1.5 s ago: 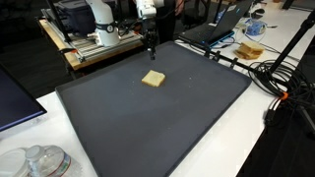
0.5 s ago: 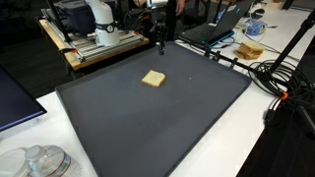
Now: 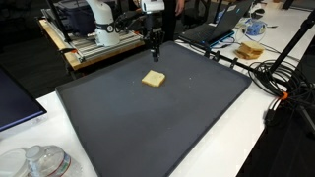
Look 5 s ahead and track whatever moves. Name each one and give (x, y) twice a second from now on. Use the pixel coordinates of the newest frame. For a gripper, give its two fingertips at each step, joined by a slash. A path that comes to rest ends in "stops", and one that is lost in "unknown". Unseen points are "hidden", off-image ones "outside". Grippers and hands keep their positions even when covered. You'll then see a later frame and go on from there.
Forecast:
gripper: (155, 57)/(157, 56) (158, 59)/(160, 58) (157, 65)/(159, 64) (156, 69)/(159, 68) (158, 76)/(160, 74) (157, 79)/(160, 77) (158, 79)/(160, 77) (158, 79)/(160, 77) (158, 79)/(160, 77) (158, 79)/(160, 77) (160, 75)/(162, 73)

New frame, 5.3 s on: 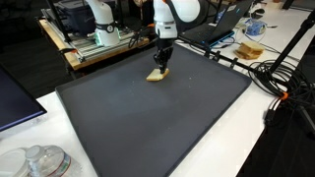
gripper: (161, 70)/(164, 69) (162, 66)/(164, 64) (166, 64)/(167, 63) (170, 59)/(172, 59) (172, 55)/(173, 55) (170, 58)/(171, 58) (172, 55)/(173, 56) (170, 50)/(171, 49) (168, 49)/(170, 48) (164, 54)/(167, 52) (162, 59)/(165, 57)

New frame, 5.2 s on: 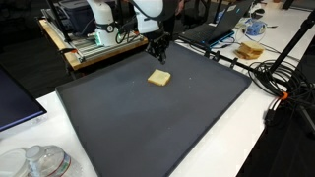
gripper: (160, 61)/(163, 59) (155, 67)/(159, 64) (152, 67)/(155, 65) (146, 65)/(149, 62) (145, 62)/(147, 59) (150, 62)/(152, 59) (151, 64)/(152, 61) (149, 62)/(151, 60) (155, 54)/(157, 51) (157, 60)/(159, 58) (155, 70)/(157, 68)

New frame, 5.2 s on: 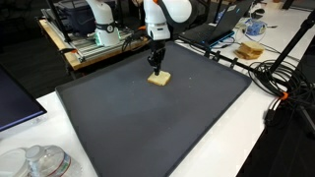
gripper: (156, 72)/(158, 70) (157, 75)/(158, 73) (156, 76)/(158, 75) (157, 77)/(159, 75) (157, 77)/(159, 75) (157, 77)/(159, 75) (156, 75)/(158, 73) (157, 68)/(159, 67) (160, 65)/(162, 64) (165, 62)/(166, 61) (165, 57)/(167, 58)

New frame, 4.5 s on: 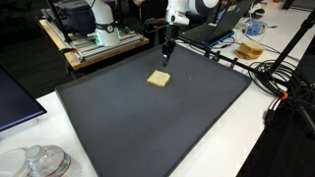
gripper: (165, 62)/(166, 61) (165, 57)/(167, 58) (163, 59)/(164, 60) (163, 58)/(164, 58) (161, 53)/(163, 52) (165, 48)/(167, 47) (166, 44)/(168, 42) (156, 54)/(159, 51) (152, 62)/(154, 59) (147, 69)/(150, 66) (142, 71)/(145, 68)

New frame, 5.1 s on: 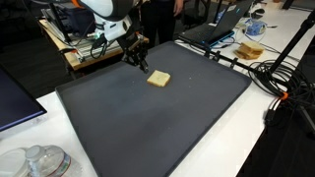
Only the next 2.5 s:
gripper: (142, 71)/(145, 68) (146, 62)/(149, 59) (152, 57)/(153, 55) (150, 56)/(152, 54) (145, 50)/(147, 48) (149, 37)/(151, 36)

